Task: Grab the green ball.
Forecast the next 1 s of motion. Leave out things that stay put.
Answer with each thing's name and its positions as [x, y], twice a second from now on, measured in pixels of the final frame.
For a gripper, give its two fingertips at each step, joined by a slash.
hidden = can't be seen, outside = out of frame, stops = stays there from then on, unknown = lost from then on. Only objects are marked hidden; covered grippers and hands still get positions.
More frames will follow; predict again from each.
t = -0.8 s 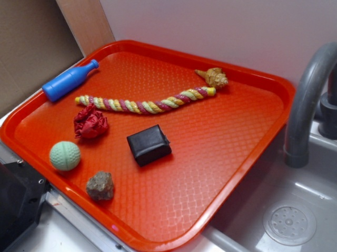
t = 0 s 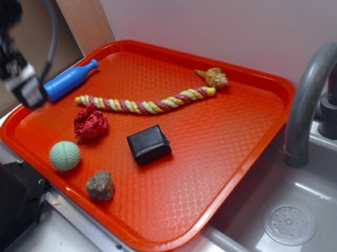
robot's right gripper: [20, 74]/[39, 89] [51, 126]/[66, 146] [71, 149]/[83, 171]

